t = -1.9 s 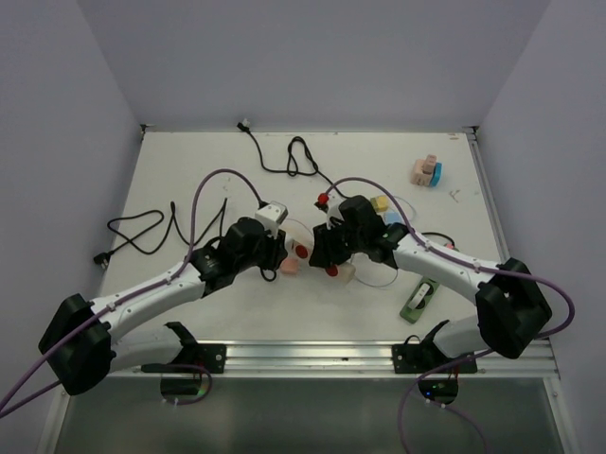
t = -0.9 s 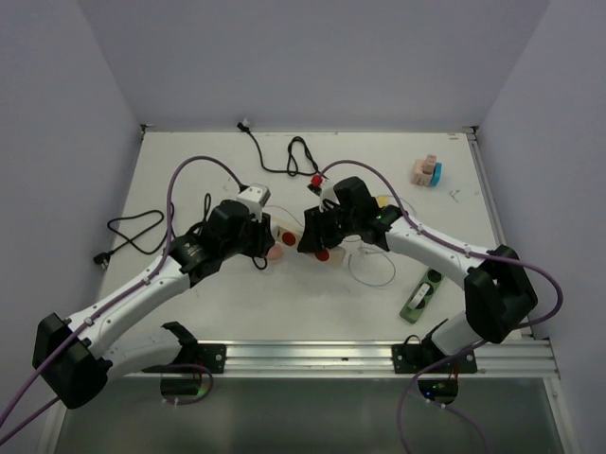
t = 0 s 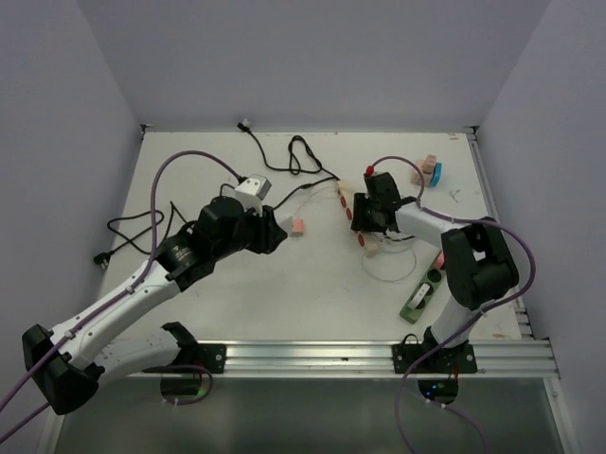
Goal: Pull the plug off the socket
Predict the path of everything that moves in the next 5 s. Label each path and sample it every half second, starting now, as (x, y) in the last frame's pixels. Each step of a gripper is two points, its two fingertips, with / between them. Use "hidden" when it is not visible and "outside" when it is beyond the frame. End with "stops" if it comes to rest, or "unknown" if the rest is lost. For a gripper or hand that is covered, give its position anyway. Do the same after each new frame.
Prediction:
beige power strip with red sockets: (356, 219) (342, 228) (328, 237) (297, 253) (291, 242) stops
white charger block: (283, 225) hidden hidden hidden hidden (255, 266) stops
salmon charger: (297, 227) hidden hidden (297, 229) (286, 213) (279, 203) stops
thin pink cable: (317, 199) (319, 204) (320, 209) (289, 217) (299, 220) (309, 209) (330, 224) (295, 196) (319, 216) (319, 220) (311, 218)
thin pale blue cable: (389, 261) (394, 263) (398, 266) stops
robot's left gripper: (276, 231)/(286, 234) (274, 245)/(284, 246) (271, 248)/(280, 248) (249, 252)/(277, 248) (224, 228)/(256, 222) (212, 201)/(248, 199) (205, 213)/(241, 213) (200, 214)/(237, 214) (204, 214)/(240, 215) (239, 213)/(270, 222) (256, 227)/(280, 235)
robot's right gripper: (352, 227)/(364, 228) (340, 225)/(348, 225) (331, 242)/(339, 241) (299, 259)/(306, 258) (278, 232)/(293, 230) (319, 199)/(351, 198) (411, 218)/(445, 232) (334, 165)/(367, 168) (302, 225)/(332, 221) (293, 220)/(322, 217) (285, 213)/(312, 208)

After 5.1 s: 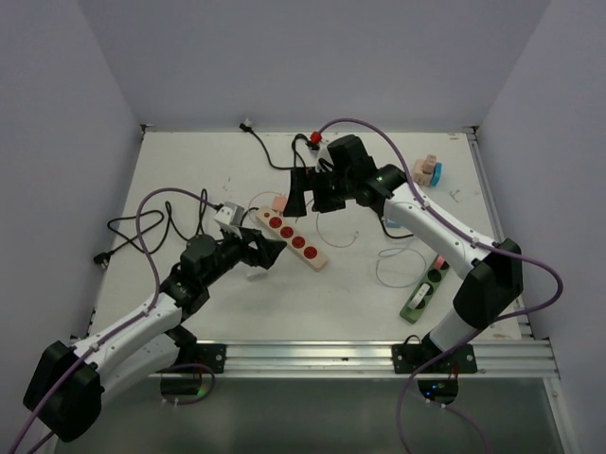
thin pink cable: (310, 218) (315, 216) (315, 216) (308, 219) (293, 208) (273, 176) (238, 179) (235, 177) stops
green power strip: (427, 285) (427, 285) (427, 285) (427, 285) (427, 285) (427, 285) (427, 285) (427, 285) (426, 284) (422, 282) (413, 278)
white flat adapter: (419, 296) (419, 296) (419, 296) (419, 296) (419, 296) (419, 296) (419, 296) (419, 296) (418, 296) (412, 292) (401, 285)
thin pale blue cable: (401, 266) (401, 266) (401, 266) (401, 266) (401, 266) (401, 266) (401, 266) (400, 266) (395, 270) (388, 271) (322, 241)
robot's left gripper: (261, 231)/(285, 241) (279, 223)/(300, 240) (294, 215)/(306, 226) (300, 216)/(300, 216) (295, 198)/(295, 198) (255, 167)/(255, 167) (214, 192)/(235, 183) (199, 180)/(232, 171) (194, 206)/(228, 203) (196, 212)/(229, 210) (196, 213)/(229, 210)
robot's right gripper: (285, 213)/(312, 208) (281, 214)/(307, 211) (279, 213)/(304, 210) (279, 215)/(304, 212) (286, 236)/(309, 231) (307, 230)/(333, 218) (380, 230)/(414, 234) (423, 245)/(452, 264) (416, 261)/(439, 280) (401, 272)/(427, 276) (317, 246)/(338, 245)

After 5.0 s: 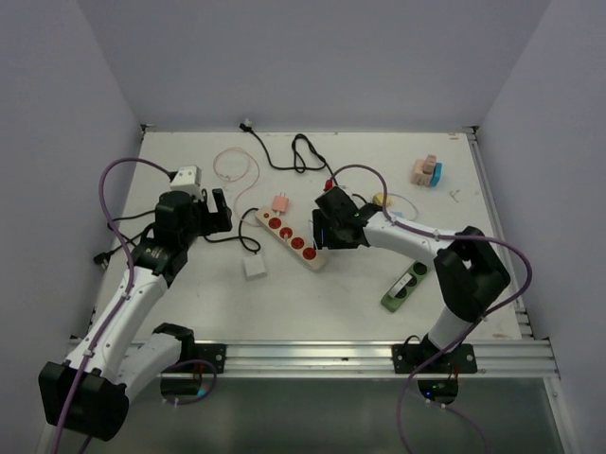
green power strip: (412, 278) (412, 278) (412, 278) (410, 276) (375, 261) (337, 247) (318, 245) (306, 246) (300, 249) (293, 245) (287, 240)
pink flat adapter: hidden hidden hidden hidden (347, 219) (333, 217) (310, 219) (299, 221) (296, 223) (292, 224) (290, 225)
white flat adapter: (401, 285) (401, 285) (401, 285) (399, 284) (376, 277) (353, 270) (340, 269) (330, 271) (325, 273) (318, 271) (312, 269)
light blue charger: (394, 219) hidden (394, 219) (394, 219) (357, 206) (328, 196) (328, 196) (328, 196) (328, 196) hidden hidden
yellow charger: (381, 201) (381, 201) (381, 201) (381, 201) (361, 198) hidden (346, 196) (346, 196) (346, 196) (346, 196) hidden
thin pale blue cable: (317, 238) (328, 254) (326, 251) (327, 252) (307, 246) (287, 235) (281, 228) hidden hidden hidden hidden
robot's left gripper: (196, 213)/(229, 211) (196, 214)/(230, 212) (196, 214)/(230, 212) (200, 214)/(233, 213) (213, 214)/(244, 216) (231, 213)/(258, 215) (264, 211)/(288, 208) (267, 206)/(287, 199) (280, 205)/(288, 202) (276, 206)/(284, 205) (275, 199)/(283, 199)
robot's right gripper: (317, 245)/(339, 244) (378, 230)/(408, 242) (407, 261)/(429, 280) (408, 267)/(421, 278) (356, 253)/(371, 255) (326, 245)/(339, 240) (305, 246)/(317, 238) (295, 246)/(306, 237) (291, 249)/(301, 241) (286, 249)/(302, 235) (282, 230)/(296, 219)

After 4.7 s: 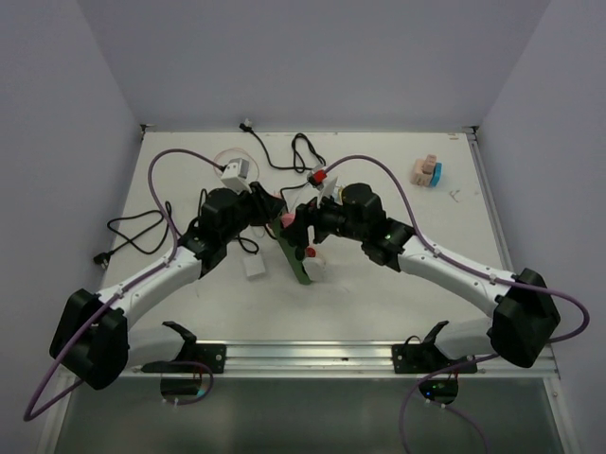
green power strip: (289, 241) (285, 239) (277, 237) (269, 235) (261, 233) (265, 236) (269, 240) (273, 242) (279, 238) (278, 231) (279, 231)
pink flat adapter: (290, 223) (291, 226) (309, 231) (328, 235) (346, 240) (342, 246) (338, 252) hidden hidden (336, 252) hidden
white flat adapter: (314, 269) (311, 269) (302, 266) (293, 263) (284, 260) (289, 264) (293, 268) (297, 270) (298, 270) stops
robot's left gripper: (276, 201)/(284, 201) (274, 200)/(283, 201) (276, 196)/(285, 197) (246, 187)/(257, 188) (252, 193)/(261, 193) (256, 197)/(266, 197) (261, 199)/(270, 200) (263, 200)/(272, 200) (256, 204)/(278, 204) (263, 235)/(287, 232) (281, 239)/(290, 239)
robot's right gripper: (281, 233)/(296, 219) (287, 231)/(294, 226) (295, 229)/(299, 226) (318, 242)/(322, 239) (344, 241)/(348, 241) (328, 244)/(347, 245) (312, 258)/(330, 246) (294, 277)/(304, 266) (297, 273)/(299, 270) (296, 267)/(299, 264) (296, 268)/(299, 265)

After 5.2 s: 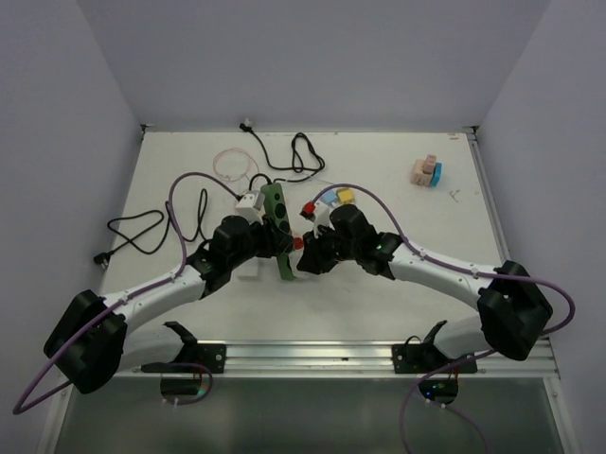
green power strip: (279, 231) (278, 220) (259, 210) (271, 218) (273, 229) (262, 221) (255, 221) (248, 226) stops
white flat adapter: (300, 265) (314, 257) (332, 249) (340, 241) (327, 236) (320, 223) stops
peach cube socket: (421, 173) (421, 173) (421, 173) (421, 173) (421, 173) (421, 173) hidden hidden (417, 176) (388, 193) (335, 203)
bright blue adapter: (436, 174) (436, 174) (436, 174) (436, 174) (436, 174) (436, 174) hidden hidden (430, 178) (402, 195) (352, 203)
small dusty pink plug: (430, 163) (430, 163) (430, 163) (430, 163) (430, 163) (430, 163) hidden hidden hidden (387, 190) (346, 196)
robot's left gripper: (281, 236)/(290, 236) (290, 221)/(299, 222) (251, 214)/(262, 215) (273, 224)/(283, 225) (273, 234)/(282, 233) (263, 225)/(271, 223) (250, 223)/(272, 212) (233, 193)/(260, 185) (228, 199)/(257, 193) (242, 210)/(269, 207) (282, 225)/(307, 240)
robot's right gripper: (298, 267)/(301, 264) (309, 258)/(312, 255) (332, 258)/(335, 255) (337, 240)/(340, 240) (333, 234)/(349, 239) (362, 208)/(391, 217) (402, 178)/(430, 194) (411, 160)/(437, 171) (421, 158)/(434, 162) (402, 177)/(409, 178) (343, 191)/(350, 189)

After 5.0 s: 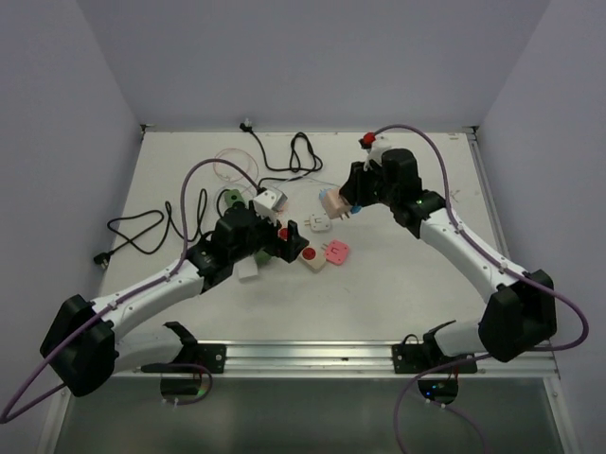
peach cube socket: (335, 203) (316, 231) (315, 235) (318, 236) (330, 236) (337, 233) (340, 231) (343, 233) (332, 237) (306, 254) (299, 252)
bright blue adapter: (352, 203) (332, 230) (331, 232) (332, 232) hidden hidden (356, 225) (359, 227) (346, 232) (316, 248) (310, 243)
small dusty pink plug: (346, 196) (324, 224) (321, 227) (323, 228) (336, 228) hidden hidden hidden hidden hidden (348, 236)
robot's left gripper: (282, 225)/(307, 240) (291, 224)/(316, 245) (298, 226)/(321, 246) (306, 233)/(321, 246) (319, 233)/(334, 246) (326, 229)/(341, 243) (326, 228)/(342, 243) (330, 229)/(345, 244) (307, 249)/(323, 262) (290, 254)/(306, 266) (285, 248)/(301, 260)
robot's right gripper: (343, 191)/(350, 189) (318, 220)/(325, 216) (314, 224)/(320, 219) (317, 225)/(323, 221) (331, 221)/(338, 217) (340, 216)/(347, 211) (338, 214)/(345, 209) (345, 217)/(352, 212) (339, 180)/(347, 175) (358, 194)/(366, 192) (332, 233)/(351, 235)

